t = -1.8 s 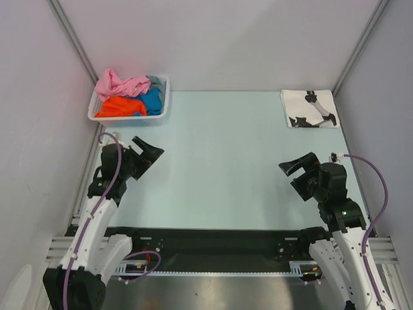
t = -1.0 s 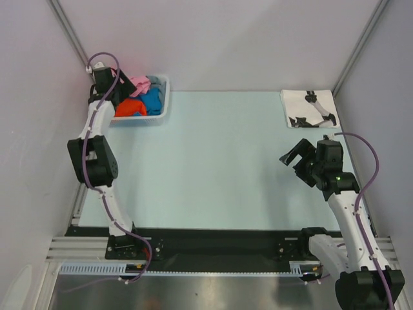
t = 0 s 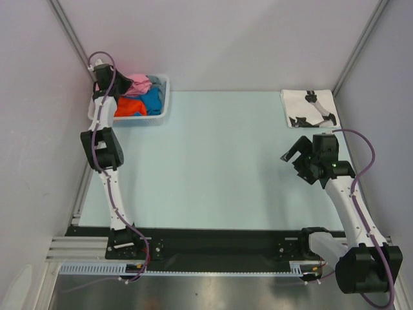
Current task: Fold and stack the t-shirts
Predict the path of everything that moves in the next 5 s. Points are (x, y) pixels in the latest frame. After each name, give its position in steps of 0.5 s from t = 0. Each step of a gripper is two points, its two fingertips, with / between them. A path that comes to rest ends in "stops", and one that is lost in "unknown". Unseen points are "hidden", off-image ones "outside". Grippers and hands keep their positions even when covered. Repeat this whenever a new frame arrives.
pink t-shirt: (123, 85) (148, 77) (191, 52) (212, 149) (214, 178) stops
robot's left gripper: (133, 81)/(133, 81) (160, 59)/(160, 59) (185, 8)/(185, 8) (179, 97)/(191, 96) (146, 168)/(165, 164) (183, 193)/(196, 192) (197, 190)/(212, 189) (193, 190)/(209, 189) (197, 190)/(205, 190) (187, 183)/(201, 180) (190, 188)/(202, 185)
robot's right gripper: (283, 158)/(298, 173) (273, 156)/(290, 168) (268, 160)/(286, 171) (264, 168)/(283, 178) (246, 180)/(263, 186) (232, 181)/(244, 185) (229, 181)/(239, 185) (226, 179)/(235, 183) (228, 180)/(233, 182) stops

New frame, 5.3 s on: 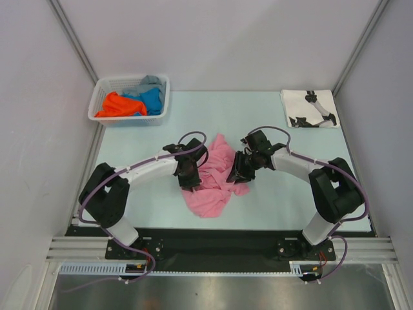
pink t-shirt: (214, 178) (216, 177) (218, 163) (237, 132) (237, 142) (234, 153) (215, 171) (211, 176) (212, 176) (212, 176) (210, 174)
robot's left gripper: (193, 190)/(196, 189) (186, 183)/(186, 183) (186, 174)/(186, 174) (203, 148)/(203, 148) (184, 147)/(184, 147) (157, 171)/(157, 171) (132, 178)/(132, 178) (137, 183)/(139, 182) (143, 183)/(143, 183) (145, 181)/(145, 181) (139, 180)/(139, 180)
robot's right gripper: (227, 181)/(231, 183) (235, 159)/(235, 159) (251, 119)/(251, 119) (295, 67)/(295, 67) (329, 19)/(329, 19) (210, 88)/(212, 89) (242, 133)/(254, 138) (262, 185)/(271, 191) (262, 206)/(275, 211) (273, 215)/(273, 215) (274, 199)/(274, 199)

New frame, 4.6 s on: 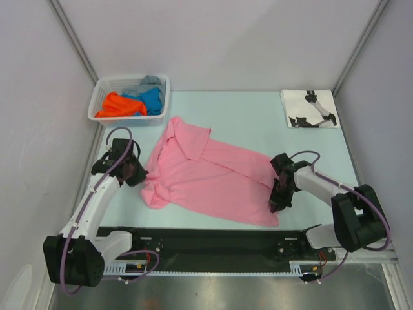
pink t-shirt: (212, 176) (209, 173) (206, 171) (206, 171) (205, 171) (205, 171) (206, 171) (210, 168) (214, 165) stops
robot's left gripper: (145, 179)/(145, 179) (137, 184)/(137, 184) (144, 175)/(144, 175) (126, 177)/(140, 167) (165, 159)/(168, 158) (172, 164)/(175, 163) (176, 160)/(179, 159) (169, 145)/(184, 143) (141, 190)/(151, 185) (140, 205)/(148, 197) (142, 202)/(150, 195)
robot's right gripper: (272, 211)/(272, 211) (275, 203)/(276, 203) (279, 188)/(279, 188) (273, 181)/(282, 185) (274, 180)/(277, 181) (272, 177)/(277, 179) (273, 171)/(279, 174) (281, 151)/(295, 157) (285, 196)/(289, 199) (281, 199)/(287, 205) (281, 200)/(286, 206)

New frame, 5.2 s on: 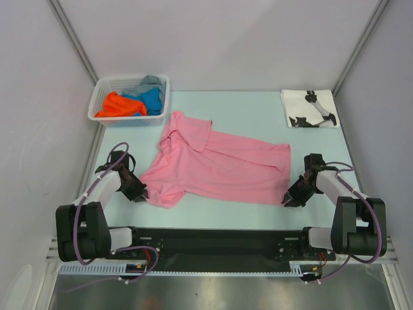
pink t-shirt: (215, 164) (216, 160) (217, 158) (217, 159) (217, 159) (217, 159) (217, 159) (217, 145) (225, 97) (239, 70) (238, 72)
robot's left gripper: (146, 199)/(147, 198) (153, 172)/(153, 172) (170, 150)/(182, 145) (176, 161)/(182, 159) (175, 158)/(180, 156) (174, 158)/(181, 155) (176, 157)/(179, 156) (175, 129)/(175, 129) (158, 25)/(158, 25) outside outside
robot's right gripper: (283, 202)/(285, 204) (288, 190)/(288, 190) (286, 179)/(286, 179) (285, 180)/(285, 180) (283, 179)/(283, 179) (282, 180)/(282, 180) (282, 180)/(282, 180) (286, 162)/(286, 162) (305, 74)/(305, 74) (336, 37)/(336, 37) (358, 20)/(358, 20)

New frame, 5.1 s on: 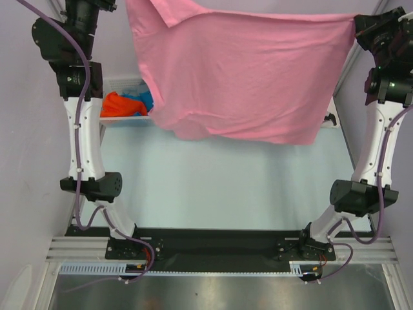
pink t-shirt: (237, 73) (242, 66) (247, 63) (242, 74) (247, 58) (243, 65) (230, 118) (219, 158) (219, 159) (219, 157) (219, 155)
robot's left gripper: outside outside outside outside outside outside (149, 115)/(149, 115) (130, 187)/(130, 187) (127, 199)/(127, 199) (124, 188)/(124, 188) (123, 168)/(123, 168)
robot's right gripper: (359, 17)/(359, 17) (365, 6)/(365, 6) (367, 35)/(367, 35) (373, 23)/(373, 23) outside (365, 19)/(365, 19) (284, 153)/(284, 153) (280, 217)/(280, 217) (284, 217)/(284, 217) (284, 209)/(284, 209) (282, 198)/(282, 198)

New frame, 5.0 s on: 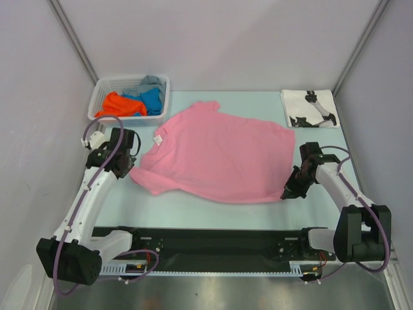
pink t-shirt: (219, 155) (219, 152) (221, 149) (221, 149) (222, 148) (223, 148) (223, 148) (223, 147) stops
robot's left gripper: (124, 167)/(124, 167) (135, 156)/(135, 156) (147, 144)/(147, 144) (153, 135)/(153, 135) (160, 131)/(160, 131) (170, 127)/(170, 127) (178, 130)/(178, 130) (173, 127)/(173, 127) (159, 119)/(159, 119) (154, 115)/(154, 115) (159, 121)/(159, 121)
robot's right gripper: (283, 198)/(283, 198) (284, 187)/(284, 187) (285, 183)/(285, 183) (286, 180)/(286, 180) (286, 180)/(286, 180) (286, 179)/(286, 179) (285, 179)/(285, 179) (284, 177)/(284, 177) (286, 176)/(286, 176) (286, 174)/(286, 174) (284, 172)/(284, 172)

